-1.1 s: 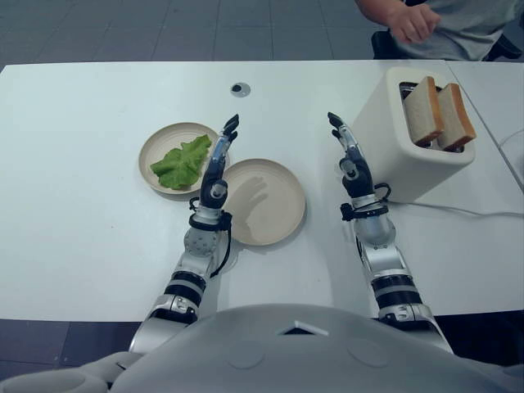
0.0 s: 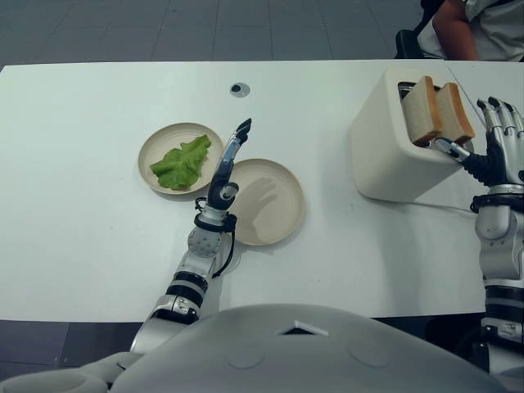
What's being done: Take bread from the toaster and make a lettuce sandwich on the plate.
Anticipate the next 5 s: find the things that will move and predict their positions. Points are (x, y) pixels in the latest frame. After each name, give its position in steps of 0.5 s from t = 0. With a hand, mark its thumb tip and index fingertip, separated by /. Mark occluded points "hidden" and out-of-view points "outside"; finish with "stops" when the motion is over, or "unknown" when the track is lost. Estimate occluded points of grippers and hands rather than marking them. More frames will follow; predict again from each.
white bread slice: (454, 118) (465, 46) (259, 190) (249, 206) (255, 207) (257, 209) (260, 210) (261, 211) (263, 212) (269, 212) (268, 207)
white bread slice: (423, 112) (425, 112) (429, 113) (429, 113) (429, 113) (429, 113) (429, 113) (367, 148) (306, 183) (273, 204) (270, 195)
green lettuce leaf: (182, 164) (182, 164) (182, 164) (181, 164) (188, 171) (228, 190) (268, 210) (269, 210) (271, 210) (276, 208) (270, 200)
beige round plate: (259, 201) (259, 201) (257, 204) (255, 209) (256, 209) (260, 210) (264, 211) (265, 211) (266, 211) (269, 211) (264, 204)
left robot hand: (233, 188)/(251, 120) (220, 192)/(237, 116) (177, 167)/(161, 92) (196, 169)/(182, 132) (192, 169)/(192, 133) (230, 197)/(234, 153) (267, 226)/(276, 174) (267, 240)/(278, 185) (266, 254)/(280, 196) (270, 257)/(285, 204) (258, 230)/(272, 201)
right robot hand: (435, 142)/(480, 101) (504, 68)/(509, 47) (281, 180)/(281, 158) (277, 206)/(263, 158) (296, 198)/(292, 149) (357, 169)/(379, 121) (419, 141)/(467, 93) (368, 159)/(400, 125) (317, 177)/(333, 156) (307, 174)/(305, 165) (312, 187)/(301, 176)

